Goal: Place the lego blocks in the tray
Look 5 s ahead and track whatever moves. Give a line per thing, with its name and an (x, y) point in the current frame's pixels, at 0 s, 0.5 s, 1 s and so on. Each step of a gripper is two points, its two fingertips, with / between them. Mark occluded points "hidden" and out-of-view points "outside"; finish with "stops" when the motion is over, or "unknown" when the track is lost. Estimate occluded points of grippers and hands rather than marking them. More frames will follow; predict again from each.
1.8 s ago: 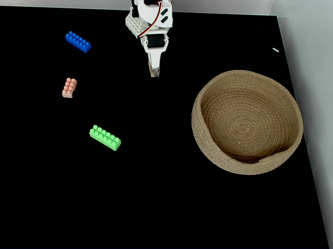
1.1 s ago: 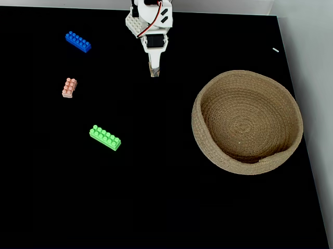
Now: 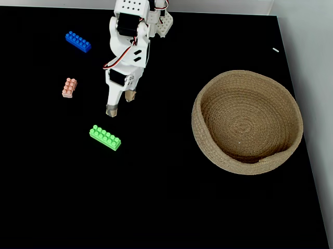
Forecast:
green lego block: (105, 137) (105, 137) (105, 137) (105, 137) (109, 132) (134, 119) (186, 105) (221, 103) (224, 120) (226, 137) (227, 147)
white robot gripper: (111, 116)/(130, 100) (100, 134)/(123, 115) (94, 143)/(120, 119) (93, 150)/(118, 125) (107, 140)/(117, 127) (133, 128)/(140, 114) (190, 111)/(192, 99) (211, 99)/(207, 88) (171, 98)/(164, 83) (130, 96)/(120, 77) (100, 85)/(75, 66)

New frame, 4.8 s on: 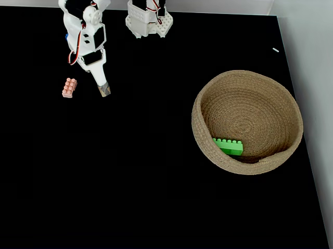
pink lego block: (70, 88) (70, 88) (70, 88) (69, 87) (67, 86) (83, 82) (133, 77) (205, 82) (241, 107) (251, 140) (251, 140)
white robot gripper: (106, 95)/(94, 74) (89, 84)/(59, 69) (84, 93)/(54, 80) (81, 93)/(57, 83) (76, 92)/(61, 84) (91, 88)/(80, 79) (141, 84)/(131, 73) (212, 88)/(202, 77) (236, 100)/(229, 93) (205, 106)/(205, 100) (125, 95)/(136, 72)

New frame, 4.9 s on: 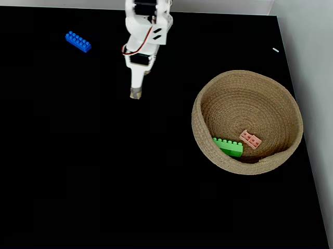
blue lego block: (78, 42) (78, 42) (78, 42) (78, 42) (78, 42) (81, 42) (91, 47) (141, 72) (202, 87) (222, 99) (221, 116)
white robot gripper: (135, 98)/(145, 74) (82, 82)/(102, 61) (68, 71)/(94, 50) (72, 57)/(98, 38) (67, 53)/(93, 38) (76, 51)/(90, 39) (91, 55)/(100, 44) (145, 77)/(149, 66) (209, 90)/(204, 80) (222, 93)/(216, 85) (208, 96)/(204, 92)

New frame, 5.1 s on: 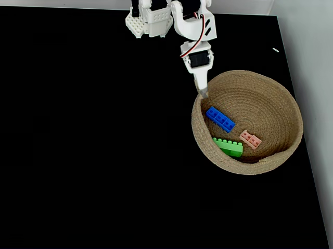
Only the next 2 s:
white robot gripper: (205, 97)/(202, 94) (161, 82)/(159, 80) (144, 80)/(143, 79) (147, 80)/(145, 80) (149, 80)/(147, 80)

